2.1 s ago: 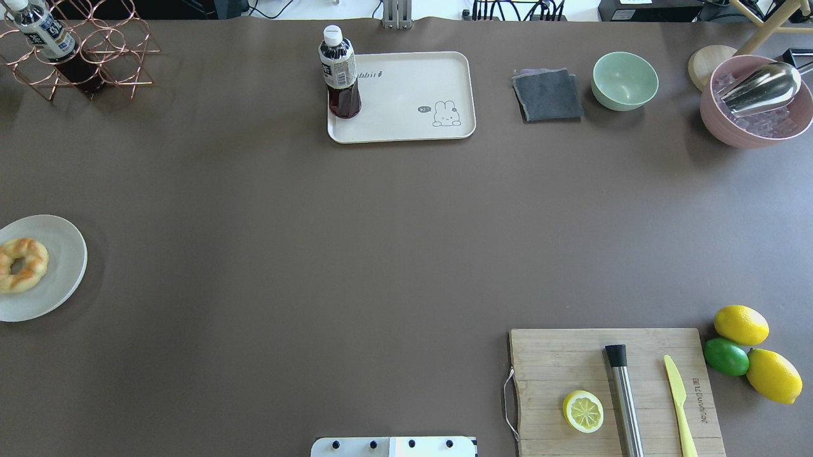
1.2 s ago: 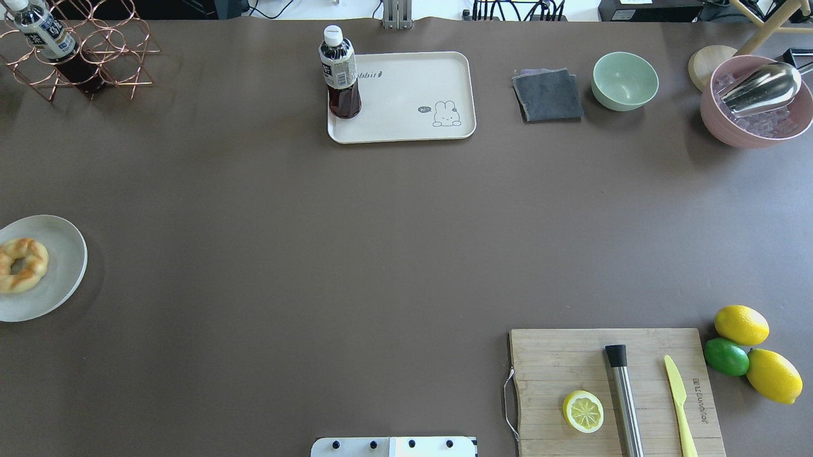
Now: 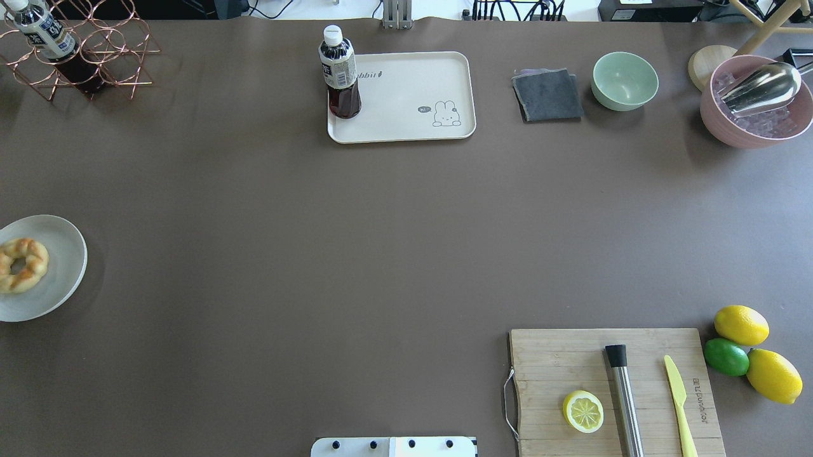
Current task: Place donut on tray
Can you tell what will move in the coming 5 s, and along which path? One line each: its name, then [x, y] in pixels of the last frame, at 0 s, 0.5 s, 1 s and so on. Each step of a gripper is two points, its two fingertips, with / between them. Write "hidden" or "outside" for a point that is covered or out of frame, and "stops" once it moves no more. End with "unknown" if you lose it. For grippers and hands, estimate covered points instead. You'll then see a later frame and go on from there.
white round plate: [28, 268] [28, 268] [28, 268] [28, 268] [44, 274] [42, 255] [69, 187] [162, 160] [295, 162] [360, 178] [386, 189]
golden twisted donut: [17, 265] [17, 265] [18, 265] [19, 264] [39, 266] [37, 248] [59, 181] [147, 156] [276, 157] [338, 173] [364, 184]
robot's left gripper: outside outside outside outside outside outside [26, 189]/[27, 188] [178, 172]/[180, 171] [270, 194]/[272, 193] [301, 207]/[303, 206] [330, 221]/[332, 219]
robot's right gripper: outside outside outside outside outside outside outside outside outside [684, 106]/[727, 110] [579, 118]/[623, 128]

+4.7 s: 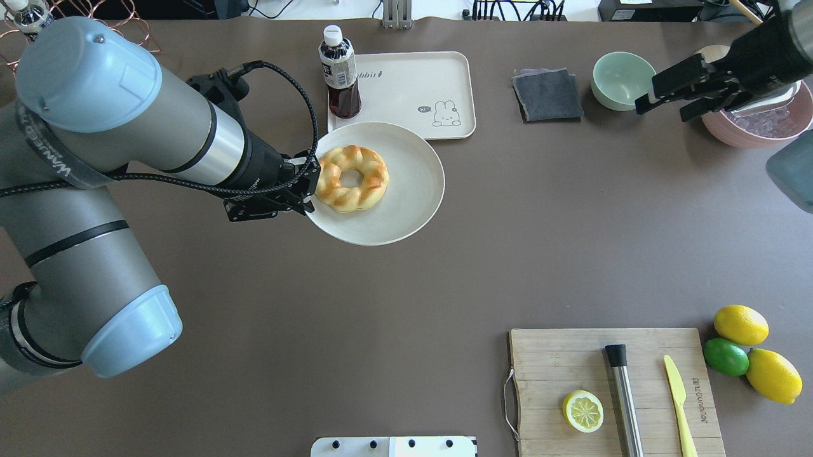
white round plate: [375, 183] [394, 192] [426, 215] [432, 214] [431, 209] [431, 204] [432, 202] [434, 199] [441, 196] [453, 189] [465, 136]
golden twisted donut: [352, 178] [372, 188] [405, 211] [410, 210] [410, 205] [410, 200] [415, 198] [419, 195] [427, 191] [439, 185] [454, 131]
robot's left gripper: [314, 212]/[316, 211] [340, 230]/[342, 228] [370, 246]/[372, 245] [375, 245]/[377, 244] [377, 238]/[379, 237] [374, 236]/[376, 235] [374, 236]/[376, 234] [369, 239]/[386, 227] [356, 232]/[406, 196] [343, 203]/[392, 164] [325, 194]/[373, 154]
robot's right gripper: [637, 110]/[679, 116] [556, 128]/[600, 139] [501, 154]/[547, 167] [487, 174]/[533, 188] [474, 200]/[520, 213] [478, 208]/[510, 217] [493, 214]/[495, 214] [495, 213]/[496, 214] [503, 209]/[505, 210] [517, 203]/[518, 204] [532, 163]/[533, 164]

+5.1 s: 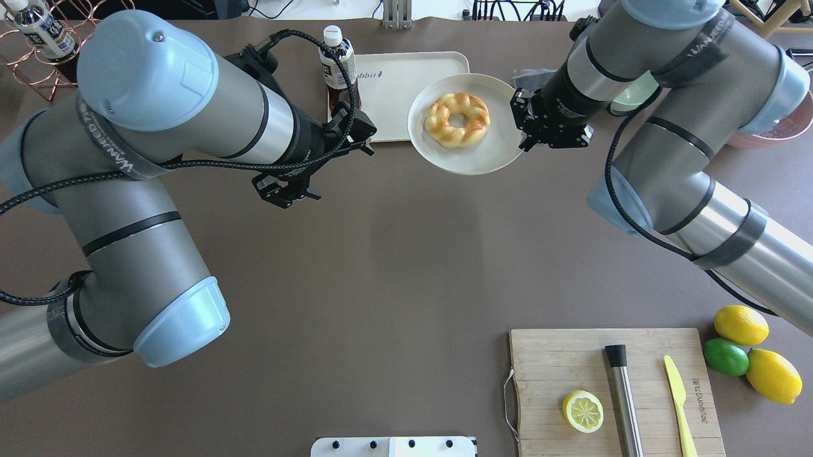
white round plate: [467, 124] [444, 102] [425, 88] stops
golden twisted donut: [457, 119] [435, 97] [417, 84] [414, 83] [419, 84] stops
robot's left gripper: [322, 193]/[369, 153] [303, 188]/[348, 148] [295, 185]/[339, 146] [295, 180]/[338, 141] [292, 173]/[334, 134] [275, 168]/[318, 126] [171, 161]/[219, 129] [8, 144]/[69, 134] outside outside outside
robot's right gripper: [527, 154]/[529, 155] [482, 116]/[484, 117] [468, 111]/[470, 112] [462, 110]/[463, 110] [457, 102]/[471, 111] [441, 81]/[479, 107] [524, 111]/[570, 128] [655, 137]/[713, 139] [790, 146]/outside outside outside

